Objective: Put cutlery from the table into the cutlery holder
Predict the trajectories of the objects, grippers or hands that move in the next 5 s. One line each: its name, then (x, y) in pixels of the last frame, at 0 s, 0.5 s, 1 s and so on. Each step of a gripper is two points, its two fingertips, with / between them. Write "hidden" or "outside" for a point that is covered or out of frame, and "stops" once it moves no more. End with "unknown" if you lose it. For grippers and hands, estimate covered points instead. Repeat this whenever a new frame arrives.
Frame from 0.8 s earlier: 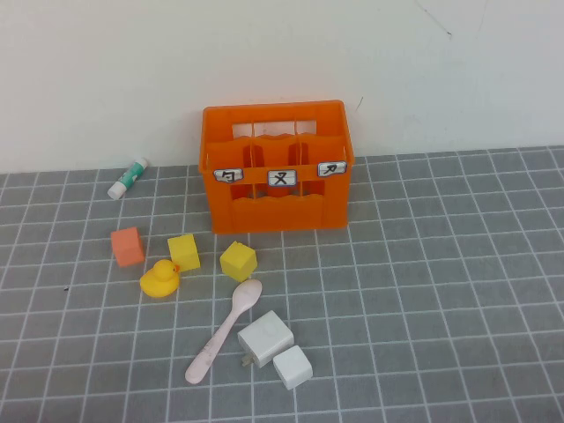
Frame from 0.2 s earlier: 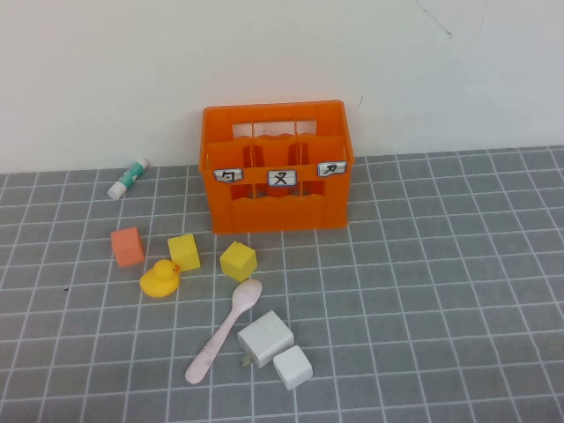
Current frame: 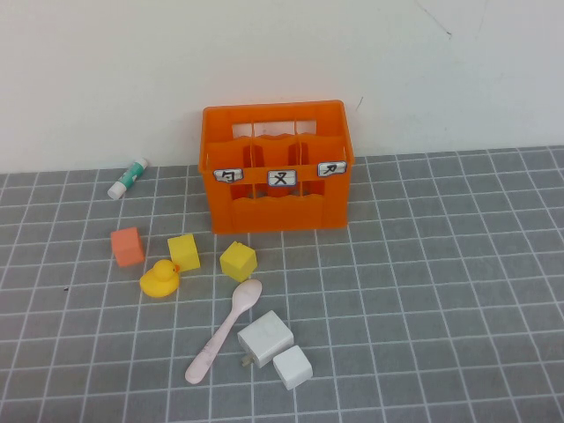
robot's left gripper: outside outside outside outside outside (76, 353)/(76, 353) (86, 268)/(86, 268) (180, 304)/(189, 311) (206, 310)/(232, 325) (221, 328)/(246, 341) (232, 338)/(240, 342)

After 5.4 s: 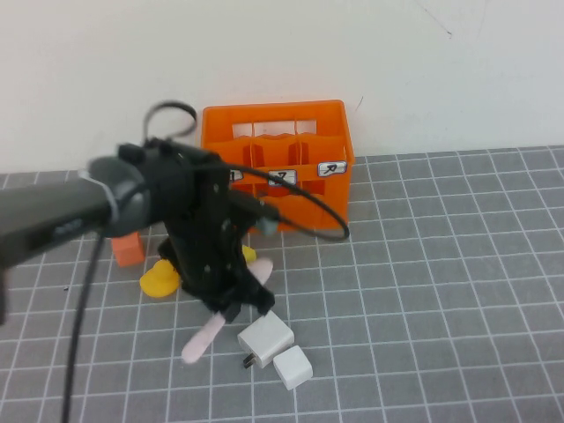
pale pink plastic spoon: (227, 310) (226, 244) (178, 132) (195, 96) (212, 105) (223, 125) (226, 156) stops
robot's left gripper: (235, 317)/(243, 321) (230, 252)/(240, 255) (176, 140)/(186, 140) (205, 108)/(214, 107) (224, 116)/(232, 115) (223, 136)/(237, 135) (175, 88)/(187, 87) (89, 240)/(90, 240) (17, 385)/(18, 385) outside outside

